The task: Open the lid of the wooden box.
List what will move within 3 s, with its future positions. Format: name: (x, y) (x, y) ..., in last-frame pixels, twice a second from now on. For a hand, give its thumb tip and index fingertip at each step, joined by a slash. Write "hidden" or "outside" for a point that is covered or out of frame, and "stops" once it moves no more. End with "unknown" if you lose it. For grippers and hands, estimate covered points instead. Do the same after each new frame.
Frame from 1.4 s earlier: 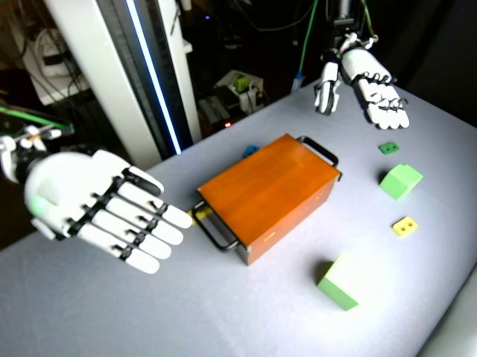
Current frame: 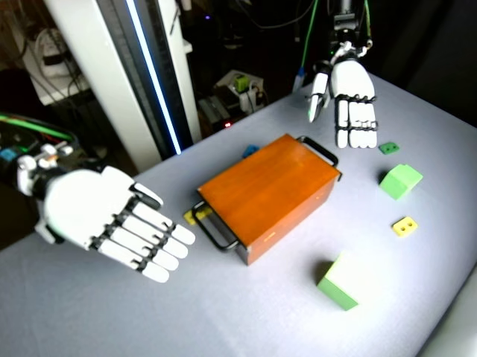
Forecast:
wooden box lid: (270, 190) (270, 190) (270, 190) (270, 190) (280, 192) (292, 196) (305, 199)
left robot hand: (162, 205)/(193, 239) (167, 210)/(200, 244) (179, 209)/(209, 253) (180, 209)/(211, 253) (185, 205)/(218, 246) (191, 200)/(226, 237) (198, 195)/(235, 228)
right robot hand: (311, 120)/(342, 146) (301, 122)/(328, 150) (296, 122)/(322, 152) (295, 123)/(320, 154) (302, 121)/(329, 149) (311, 119)/(340, 143) (320, 118)/(351, 137)

